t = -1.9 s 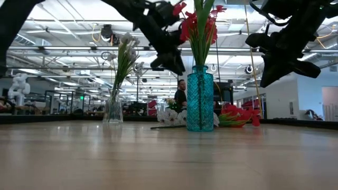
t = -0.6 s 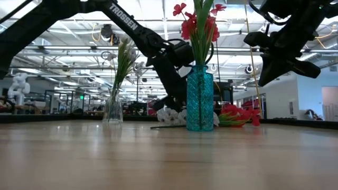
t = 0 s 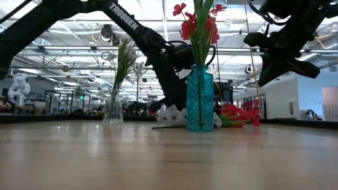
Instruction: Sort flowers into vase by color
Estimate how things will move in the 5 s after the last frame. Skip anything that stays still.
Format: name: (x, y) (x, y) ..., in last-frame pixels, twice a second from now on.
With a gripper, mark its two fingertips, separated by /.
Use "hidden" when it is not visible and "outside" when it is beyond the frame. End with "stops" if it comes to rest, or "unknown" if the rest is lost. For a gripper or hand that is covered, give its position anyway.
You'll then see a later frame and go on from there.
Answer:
white flower bunch: (185, 117) (186, 110) (181, 104) (177, 88) (174, 53) (171, 19) (154, 3) hidden hidden (124, 33) (121, 94)
robot's left gripper: (184, 119)/(183, 119) (177, 105)/(176, 105) (174, 88)/(174, 88) (174, 82)/(174, 82) (177, 48)/(177, 48) (162, 11)/(162, 11) outside outside outside outside (98, 71)/(98, 71)

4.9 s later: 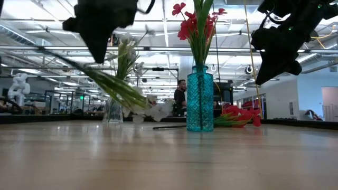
white flower bunch: (120, 91) (123, 109) (117, 120) (117, 120) (117, 119) (132, 48) (135, 20) (128, 23) (121, 29) (116, 36) (116, 42)
robot's left gripper: (100, 64)/(100, 64) (108, 93)/(108, 93) (101, 99)/(107, 99) (94, 114)/(99, 116) (91, 126)/(91, 127) (119, 56)/(119, 56) (143, 14)/(143, 14) (126, 34)/(126, 33) (119, 38)/(119, 38) (117, 49)/(117, 49) (116, 53)/(116, 52)
robot's right gripper: (257, 84)/(257, 84) (258, 85)/(258, 85) (257, 85)/(258, 85) (257, 85)/(257, 85) (257, 85)/(257, 85) (256, 84)/(256, 84) (245, 76)/(245, 76) stops

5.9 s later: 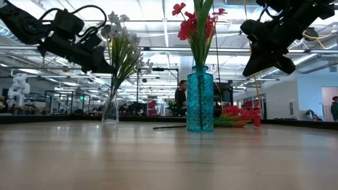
white flower bunch: (116, 53) (114, 57) stops
robot's left gripper: (116, 72)/(117, 71) (115, 77)/(116, 76) (113, 80)/(114, 80) (113, 81)/(115, 79) (111, 78)/(114, 76) (93, 78)/(97, 75) (92, 86)/(99, 81) (54, 97)/(68, 91) outside outside (69, 104)/(70, 103)
robot's right gripper: (244, 76)/(244, 76) (244, 76)/(244, 76) (242, 74)/(243, 75) (240, 72)/(240, 72) (235, 66)/(235, 66) (236, 67)/(236, 67) (242, 76)/(243, 76) (250, 84)/(250, 84) (254, 87)/(254, 87) stops

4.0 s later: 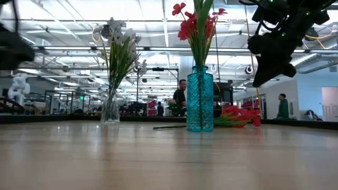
red tulip with green stem: hidden hidden (57, 96) (147, 24) (172, 30) (178, 30) (184, 29) (188, 30) (189, 34) (190, 37) (190, 43)
blue textured glass vase: (200, 100) (200, 100) (200, 100) (200, 100) (200, 100) (200, 100) (200, 100) (200, 100) (199, 100) (199, 100) (192, 100)
robot's left gripper: outside outside (69, 104)/(70, 103) (146, 6)/(147, 5) outside outside outside outside outside (182, 3)/(183, 2) (190, 31)/(191, 30)

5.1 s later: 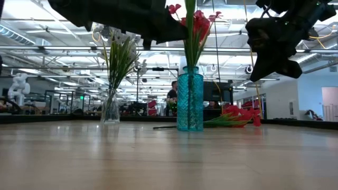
red flower bunch: (226, 118) (226, 118) (226, 118) (226, 118) (226, 118) (223, 119) (218, 119) (217, 119) (211, 119) (215, 120) (221, 120)
red tulip with green stem: (190, 45) (190, 52) stops
robot's left gripper: (191, 34)/(192, 34) (190, 47)/(192, 44) (180, 41)/(185, 36) (146, 49)/(149, 47) (127, 54)/(130, 54) (124, 68)/(126, 69) (125, 72)/(126, 72) (122, 76)/(123, 75) stops
robot's right gripper: (252, 81)/(252, 81) (255, 79)/(255, 79) (256, 81)/(256, 82) (246, 94)/(249, 96) (222, 107)/(235, 115) (209, 116)/(221, 125) (206, 128)/(221, 132) (212, 127)/(225, 130) (221, 127)/(226, 128) (232, 127)/(234, 127) (226, 116)/(230, 117)

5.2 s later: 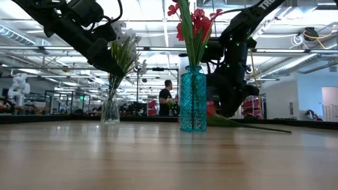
red flower bunch: (223, 120) (223, 120) (222, 120) (250, 101) (260, 68) (252, 27) (240, 12) (224, 17) (206, 23) (201, 32) (201, 41)
robot's right gripper: (226, 116)/(230, 117) (233, 121)/(239, 120) (241, 133)/(243, 133) (271, 102)/(271, 102) (295, 87)/(295, 87) (248, 20)/(248, 20) (236, 9)/(236, 9) outside outside (202, 7)/(202, 7) (197, 34)/(197, 34)

